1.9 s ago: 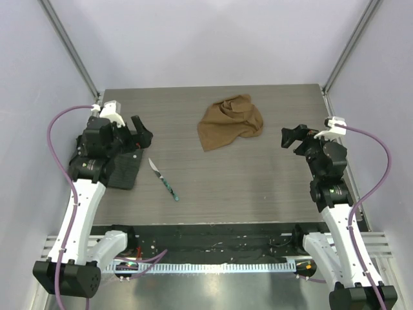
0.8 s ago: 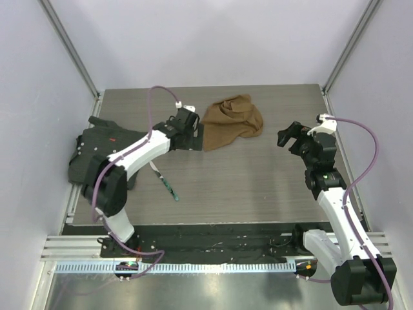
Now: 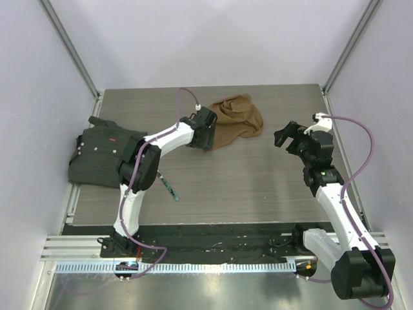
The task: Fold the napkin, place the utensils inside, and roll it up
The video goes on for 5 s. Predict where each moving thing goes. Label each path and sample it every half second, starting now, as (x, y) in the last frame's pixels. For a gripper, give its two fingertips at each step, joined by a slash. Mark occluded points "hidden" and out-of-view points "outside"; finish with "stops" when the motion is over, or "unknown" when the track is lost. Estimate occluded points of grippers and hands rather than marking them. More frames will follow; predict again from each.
brown cloth napkin: (230, 121) (230, 121) (226, 122) (199, 142) (196, 145) (196, 145) (199, 138) (204, 128) (207, 112) (238, 136) (238, 142)
robot's left gripper: (195, 146)/(208, 148) (202, 149)/(207, 149) (202, 145)/(202, 145) (168, 143)/(168, 143) (165, 151)/(165, 151) (164, 152)/(164, 152) (164, 152)/(164, 152) (151, 108)/(151, 108) (119, 79)/(119, 79) (147, 75)/(147, 75) (180, 101)/(188, 96)
robot's right gripper: (276, 133)/(296, 139) (276, 133)/(296, 139) (275, 135)/(292, 140) (248, 137)/(263, 141) (225, 138)/(237, 139) (221, 137)/(230, 137) (222, 139)/(222, 139) (248, 97)/(248, 97) (321, 71)/(321, 71) (332, 69)/(332, 69) (279, 89)/(289, 90)

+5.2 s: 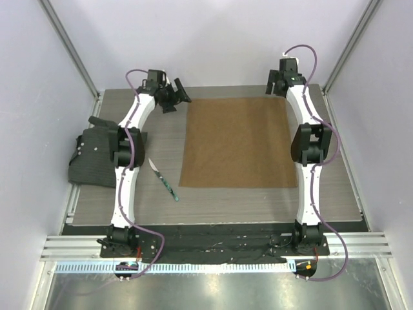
brown cloth napkin: (238, 143) (238, 135) (239, 129) (239, 129) (239, 129) (238, 129) (238, 129) (236, 131) (225, 147) (226, 143) (230, 139)
robot's left gripper: (177, 108)/(191, 100) (163, 89)/(180, 81) (141, 131)/(163, 126) (119, 139)/(142, 133) (120, 139)/(143, 133) (121, 140)/(144, 133) (122, 140)/(145, 134) (122, 140)/(145, 134) (118, 140)/(141, 133) stops
robot's right gripper: (270, 91)/(288, 94) (266, 98)/(284, 100) (199, 145)/(212, 140) (183, 163)/(192, 156) (182, 168)/(189, 162) (181, 169)/(187, 164) (181, 169)/(184, 166) (180, 170)/(180, 170) (173, 193)/(173, 193) (203, 151)/(203, 151) (219, 134)/(219, 134)

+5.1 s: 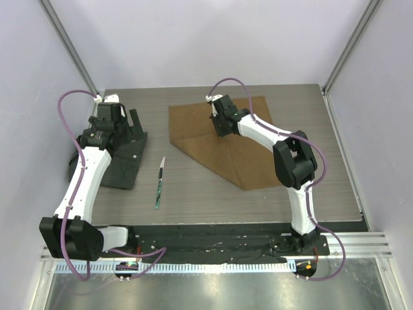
brown cloth napkin: (230, 138) (235, 133) (237, 131) (238, 130) (239, 127) (239, 125) (239, 124) stops
robot's right gripper: (221, 133)/(221, 133) (245, 115)/(245, 115) (252, 107)/(252, 107) (258, 102)/(258, 102) (258, 98)/(258, 98) (258, 94)/(258, 94) (258, 91)/(258, 91) (257, 88)/(257, 88) (258, 81)/(258, 81) (255, 82)/(260, 81) (248, 87)/(263, 84)

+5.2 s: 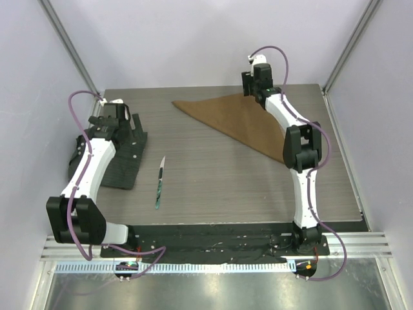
knife with green handle: (160, 183) (160, 183) (160, 182) (166, 179) (187, 169) (199, 163) (199, 163) (199, 163) (199, 163) (196, 164) (197, 161)
robot's left gripper: (117, 145)/(140, 139) (142, 171)/(162, 167) (152, 191)/(163, 188) (166, 188)/(168, 188) (194, 173)/(195, 173) (195, 170)/(210, 164) (153, 152)/(170, 142) (133, 141)/(149, 130) (135, 144)/(151, 133) (134, 144)/(150, 133) (133, 145)/(148, 133)
robot's right gripper: (247, 88)/(262, 86) (245, 112)/(258, 113) (241, 121)/(253, 122) (240, 121)/(251, 122) (239, 125)/(251, 125) (237, 132)/(249, 132) (219, 148)/(231, 146) (201, 175)/(210, 171) (198, 177)/(206, 173) (200, 175)/(201, 174) (205, 172)/(205, 172)

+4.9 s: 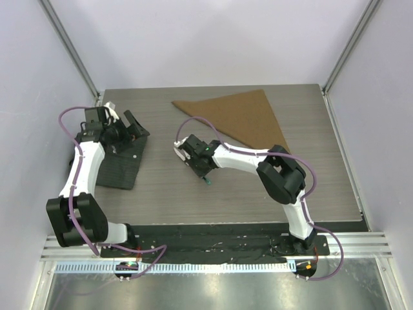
knife with green handle: (192, 166) (220, 136) (224, 132) (228, 128) (232, 127) (234, 127) stops
robot's left gripper: (133, 145)/(148, 133) (131, 145)/(146, 133) (129, 145)/(143, 132) (129, 145)/(143, 132) (128, 144)/(142, 132) (129, 144)/(143, 132) (130, 144)/(142, 131) (160, 126)/(170, 114) (176, 115)/(183, 106) (176, 111)/(181, 105) (177, 108)/(180, 104)
robot's right gripper: (202, 174)/(202, 173) (229, 144)/(230, 143) (238, 131)/(239, 130) (240, 133)/(240, 132) (243, 134)/(243, 133) (244, 133)/(246, 130) (240, 126)/(244, 121) (240, 110)/(247, 106) (239, 120)/(247, 117) (236, 125)/(244, 122) (234, 125)/(242, 122)

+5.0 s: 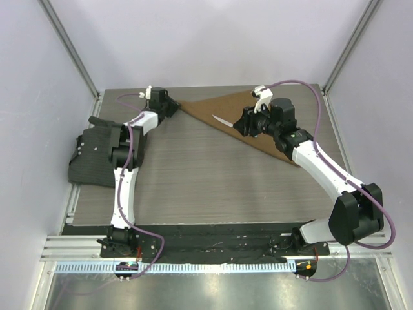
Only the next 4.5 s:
knife with green handle: (235, 127) (235, 127) (234, 128) (231, 131) stops
robot's left gripper: (177, 109)/(180, 104) (178, 107)/(179, 107) (175, 114)/(175, 114) (167, 132)/(167, 132) (173, 131)/(173, 131) (213, 117)/(213, 117) (236, 130)/(236, 130) (240, 135)/(240, 135) (237, 137)/(246, 138) (212, 114)/(228, 113)
robot's right gripper: (234, 125)/(242, 122) (234, 126)/(242, 123) (237, 131)/(245, 130) (247, 142)/(255, 143) (250, 143)/(258, 145) (251, 140)/(259, 142) (253, 138)/(261, 141) (253, 140)/(261, 142) (253, 140)/(262, 143) (280, 129)/(291, 136)

